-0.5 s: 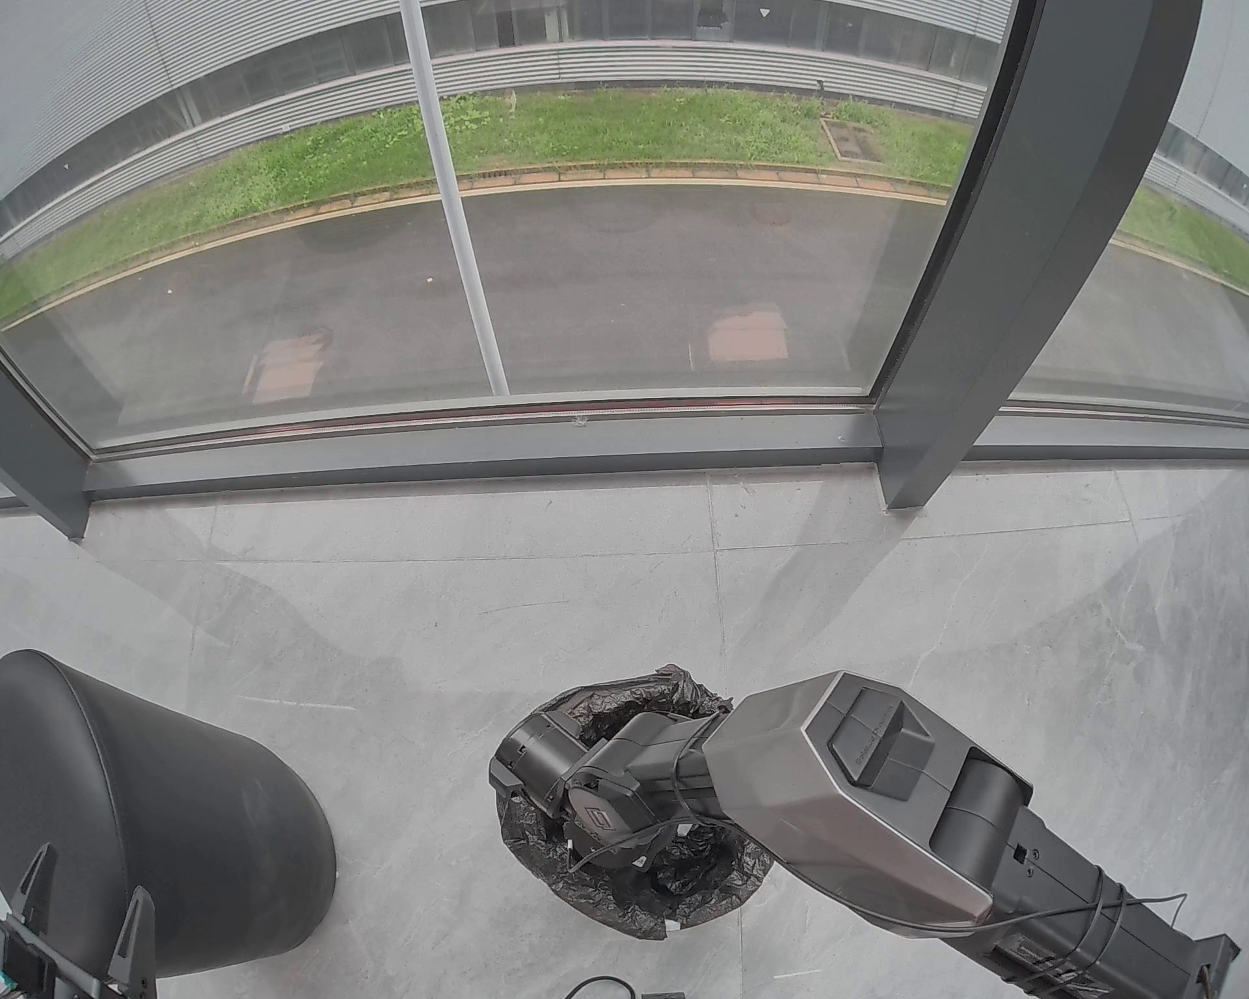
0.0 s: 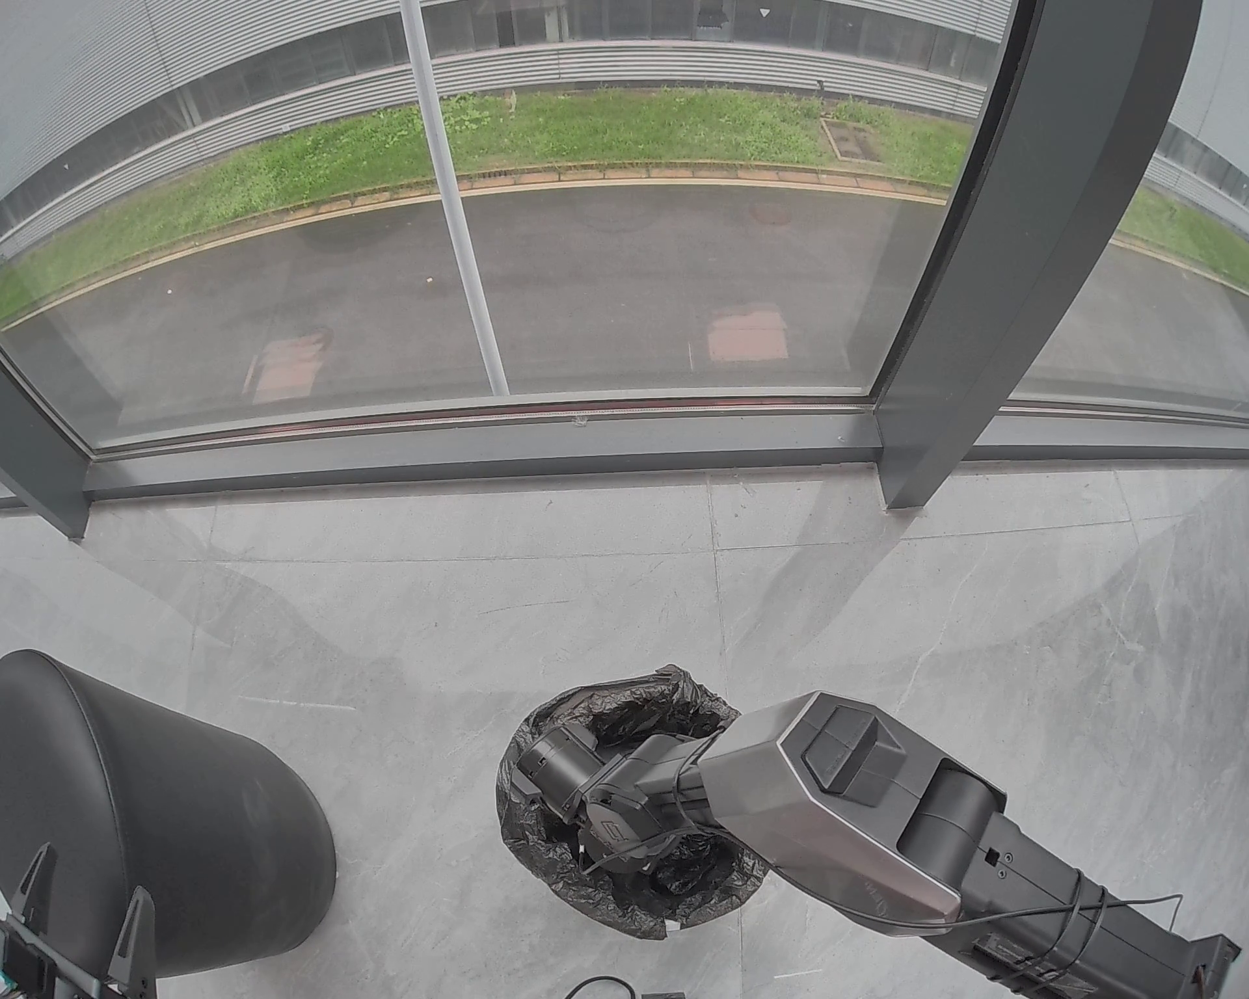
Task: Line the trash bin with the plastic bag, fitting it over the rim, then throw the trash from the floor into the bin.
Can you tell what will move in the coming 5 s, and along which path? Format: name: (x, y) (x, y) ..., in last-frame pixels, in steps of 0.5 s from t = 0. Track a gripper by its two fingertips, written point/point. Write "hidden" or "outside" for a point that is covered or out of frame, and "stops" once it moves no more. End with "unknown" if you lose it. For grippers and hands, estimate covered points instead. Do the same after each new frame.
robot's right gripper: (668, 804)/(670, 801) (690, 818)/(692, 815) (691, 814)/(693, 811) (647, 781)/(649, 778) (611, 776)/(614, 774) (625, 795)/(626, 792) (684, 796)/(685, 792) (676, 713)/(678, 708) (656, 590)/(659, 584) (915, 312)/(920, 306) outside

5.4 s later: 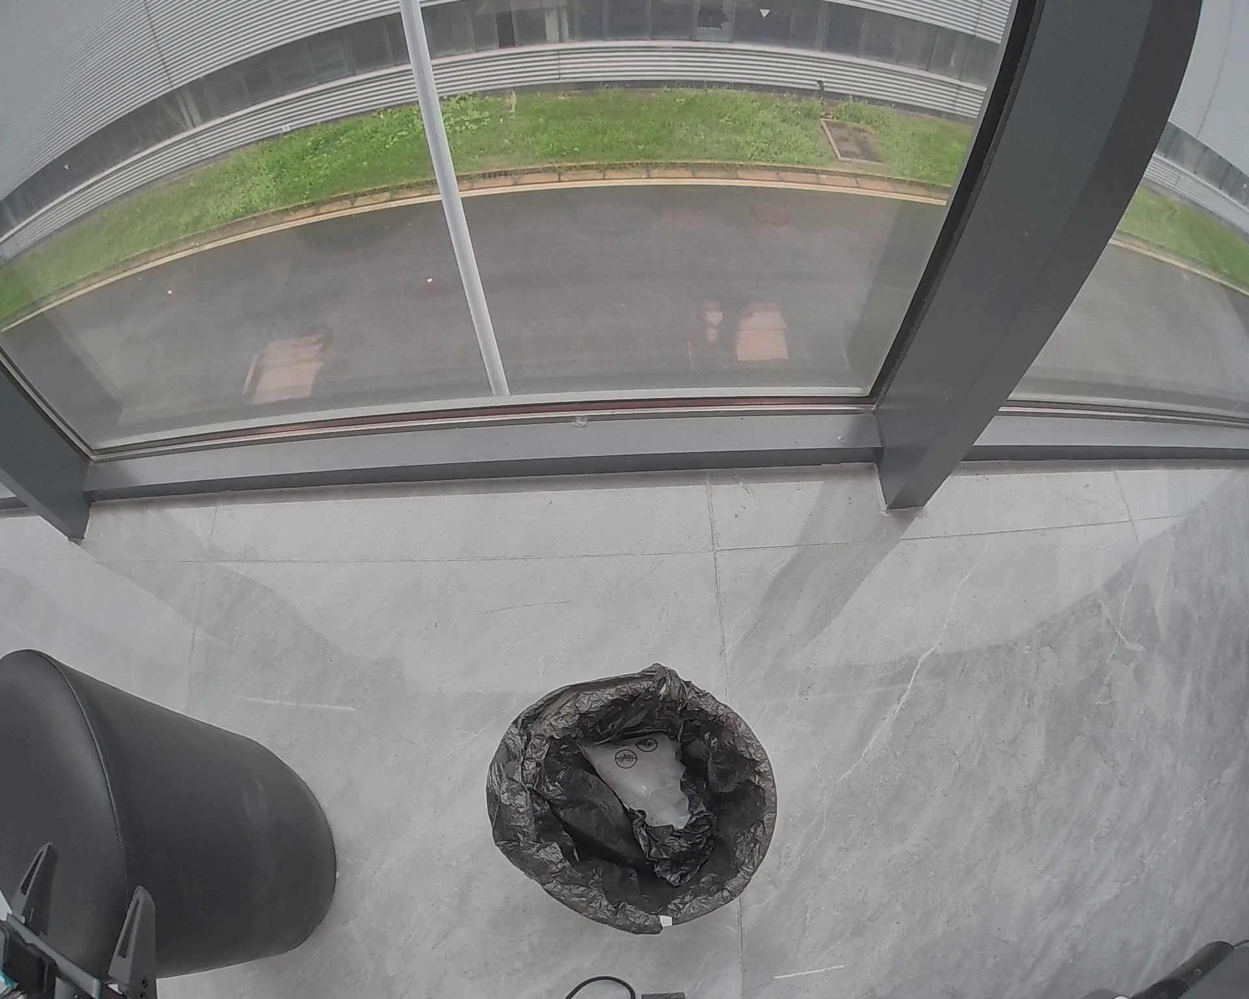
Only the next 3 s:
robot's right gripper: outside outside outside outside outside (1227, 799)/(1230, 797) (1234, 794)/(1237, 791)

